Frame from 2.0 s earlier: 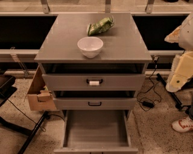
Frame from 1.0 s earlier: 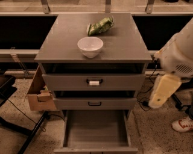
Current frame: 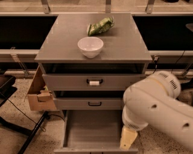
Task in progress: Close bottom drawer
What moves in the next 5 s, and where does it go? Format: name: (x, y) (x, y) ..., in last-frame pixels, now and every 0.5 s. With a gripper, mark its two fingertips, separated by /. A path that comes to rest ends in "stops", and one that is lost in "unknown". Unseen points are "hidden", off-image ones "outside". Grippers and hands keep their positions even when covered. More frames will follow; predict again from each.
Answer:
robot gripper: (124, 149)/(130, 107) (122, 153)/(126, 115) (119, 153)/(119, 124) (115, 153)/(115, 135) (114, 153)/(115, 144) (111, 153)/(115, 148) (109, 153)/(115, 153) (107, 153)/(115, 153) (106, 153)/(115, 153) (103, 153)/(112, 153) (102, 153)/(111, 151)

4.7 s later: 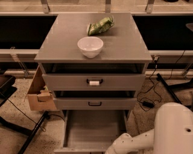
gray drawer with black handle: (96, 133) (96, 133) (96, 131) (96, 129) (96, 125) (96, 122) (96, 120) (96, 118) (96, 115) (96, 112) (96, 110)
robot gripper: (102, 153)/(112, 153) (102, 153)/(111, 150) (102, 153)/(110, 146) (102, 151)/(110, 142) (101, 146)/(110, 137) (101, 143)/(109, 133) (102, 142)/(110, 132) (102, 137)/(110, 128) (103, 134)/(110, 125) (104, 128)/(111, 121) (104, 124)/(111, 118)

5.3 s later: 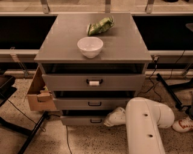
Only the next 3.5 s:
robot gripper: (105, 124)/(111, 118) (104, 124)/(111, 118) (103, 129)/(110, 118) (101, 133)/(109, 117) (102, 131)/(109, 117) (106, 127)/(112, 116) (111, 127)/(116, 117) (115, 129)/(119, 118)

